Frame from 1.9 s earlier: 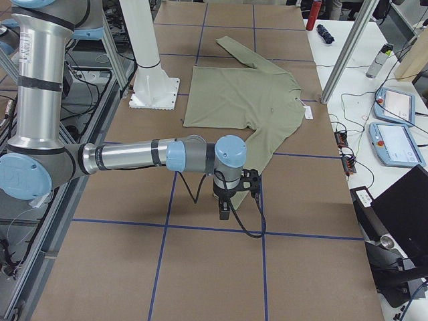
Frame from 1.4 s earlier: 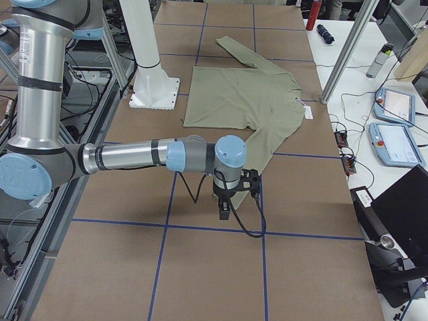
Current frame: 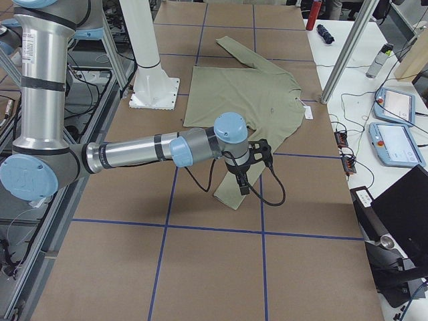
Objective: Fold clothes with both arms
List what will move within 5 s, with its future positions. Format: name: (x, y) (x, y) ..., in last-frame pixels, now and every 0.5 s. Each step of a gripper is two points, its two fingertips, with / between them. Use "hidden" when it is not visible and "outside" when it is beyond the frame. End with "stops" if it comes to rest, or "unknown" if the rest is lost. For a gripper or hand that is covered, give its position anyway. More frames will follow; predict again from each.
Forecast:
robot's right gripper: (240, 169)/(245, 191) (243, 178)/(243, 198) (241, 187)/(239, 204) (237, 192)/(235, 206) (237, 197)/(235, 211) (236, 199)/(234, 212) (238, 200)/(237, 207) (242, 194)/(241, 194) (246, 163)/(246, 163) (261, 117)/(261, 118) (276, 75)/(275, 75)

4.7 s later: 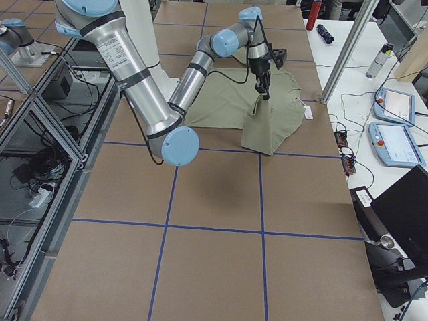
robot's left gripper: outside outside outside outside outside outside outside (246, 15)/(240, 20) (231, 30)/(224, 36) (222, 38)/(215, 44) (218, 38)/(213, 43)
robot's right gripper: (267, 100)/(267, 100) (279, 66)/(279, 66) (280, 60)/(280, 60) (273, 53)/(272, 53) (270, 48)/(268, 52) (282, 41)/(278, 50) (298, 64)/(299, 75) (291, 116)/(299, 131) (273, 144)/(281, 162) stops

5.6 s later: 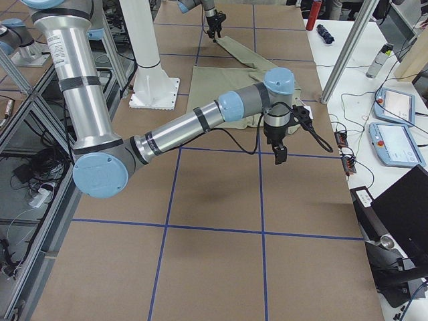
robot's left gripper: (218, 40)/(213, 45) (217, 42)/(215, 44) (220, 41)/(220, 41) (244, 34)/(243, 34) (266, 39)/(266, 40) (278, 64)/(278, 64) (263, 88)/(263, 88) (248, 101)/(248, 101) (246, 102)/(244, 103) (255, 90)/(248, 95) (262, 57)/(256, 64)
robot's right gripper: (270, 144)/(278, 163) (270, 145)/(278, 163) (268, 149)/(275, 167) (262, 156)/(269, 176) (262, 157)/(268, 176) (262, 157)/(268, 177) (262, 158)/(268, 178) (262, 158)/(268, 178) (262, 158)/(268, 178) (266, 152)/(274, 171) (271, 121)/(276, 137)

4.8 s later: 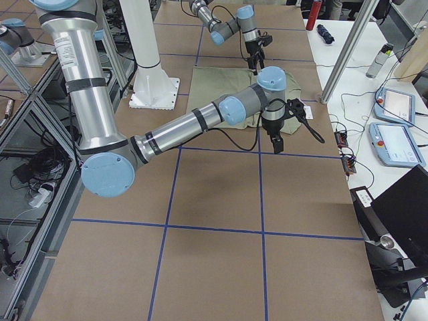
robot's left gripper: (261, 70)/(255, 76) (262, 39)/(255, 46) (260, 28)/(253, 35) stops
robot's right gripper: (270, 135)/(277, 152) (268, 105)/(270, 118) (262, 94)/(263, 102) (257, 96)/(257, 102) (250, 102)/(252, 105) (249, 103)/(251, 106) (249, 104)/(251, 106) (250, 104)/(250, 104) (260, 111)/(260, 111) (265, 121)/(265, 121) (265, 109)/(268, 114)

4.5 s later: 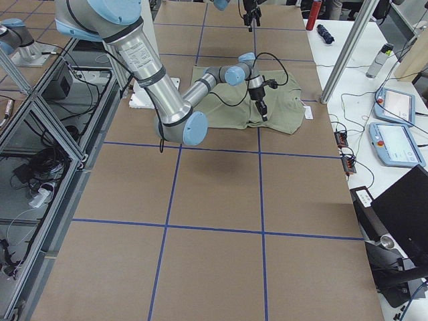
robot's left gripper: (257, 29)/(249, 34) (257, 28)/(250, 33) (249, 29)/(245, 33) (227, 37)/(225, 39) (206, 53)/(208, 54) (199, 62)/(201, 63) (197, 67)/(199, 68) (197, 67)/(198, 69) stops
robot's right gripper: (265, 121)/(266, 121) (265, 107)/(268, 113) (248, 87)/(246, 100) (223, 93)/(217, 108) (207, 100)/(200, 113) (206, 100)/(199, 114) stops

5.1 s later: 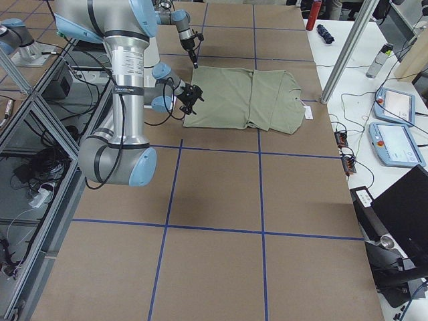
olive green long-sleeve shirt: (243, 99) (242, 99) (242, 98) (242, 98) (242, 98) (242, 98) (242, 97) (243, 96) (238, 92) (236, 91) (241, 96)
robot's left gripper: (196, 70)/(196, 70) (195, 66)/(196, 66) (195, 65)/(195, 65) (195, 65)/(195, 65) (195, 64)/(195, 64) (195, 64)/(195, 64) (195, 64)/(195, 64) (194, 63)/(194, 63) (188, 42)/(188, 42) (197, 32)/(197, 32) (230, 38)/(230, 38)
robot's right gripper: (203, 102)/(196, 114) (196, 105)/(188, 114) (194, 110)/(186, 120) (193, 115)/(186, 125) (193, 117)/(186, 127) (192, 118)/(186, 127) (192, 121)/(189, 125) (192, 118)/(192, 118) (186, 90)/(186, 91) (194, 76)/(194, 76) (225, 82)/(225, 82)

